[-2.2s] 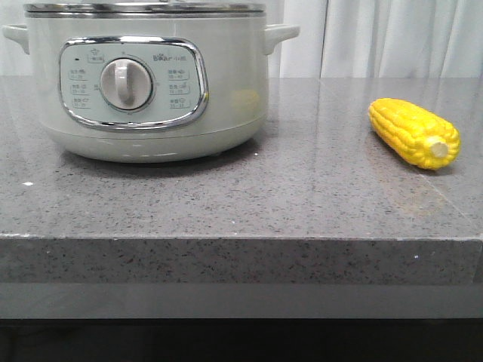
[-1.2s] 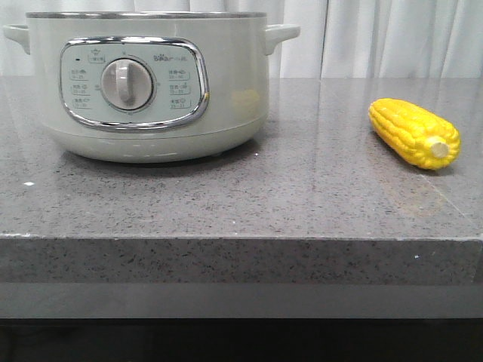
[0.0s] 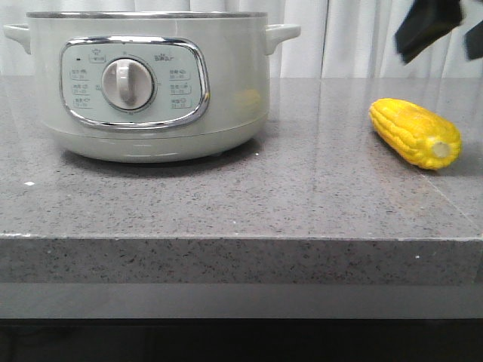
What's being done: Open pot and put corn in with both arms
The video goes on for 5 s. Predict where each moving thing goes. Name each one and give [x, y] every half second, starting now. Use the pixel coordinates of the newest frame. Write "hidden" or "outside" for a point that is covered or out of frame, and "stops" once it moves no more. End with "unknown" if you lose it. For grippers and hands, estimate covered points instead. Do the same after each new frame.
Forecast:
yellow corn cob: [414, 133] hidden hidden hidden [180, 6] hidden hidden hidden hidden hidden hidden

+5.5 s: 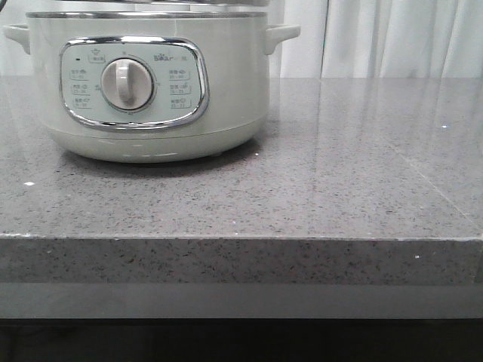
glass lid with steel rim: [152, 0] [152, 2] [143, 3] stops

